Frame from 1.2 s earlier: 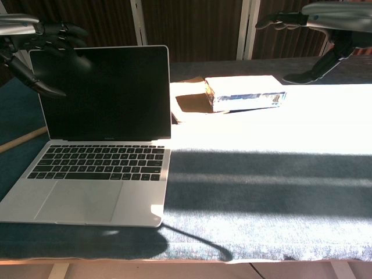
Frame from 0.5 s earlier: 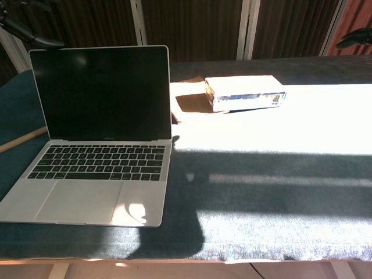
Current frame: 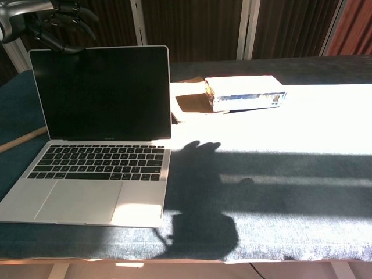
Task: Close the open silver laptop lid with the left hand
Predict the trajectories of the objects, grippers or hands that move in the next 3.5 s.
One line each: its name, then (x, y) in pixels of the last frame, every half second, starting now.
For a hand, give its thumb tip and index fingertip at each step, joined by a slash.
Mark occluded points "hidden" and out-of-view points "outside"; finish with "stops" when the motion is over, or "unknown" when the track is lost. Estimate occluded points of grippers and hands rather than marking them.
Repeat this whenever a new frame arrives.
silver laptop: (93, 138) (93, 138) (91, 140) (83, 157) (79, 184) (81, 185) stops
left robot hand: (85, 49)/(98, 20) (98, 67)/(107, 46) (87, 74)/(97, 53) (58, 113)/(78, 88) (42, 170)/(65, 144) (36, 205)/(70, 167) (33, 231)/(69, 183) (26, 189)/(59, 137)

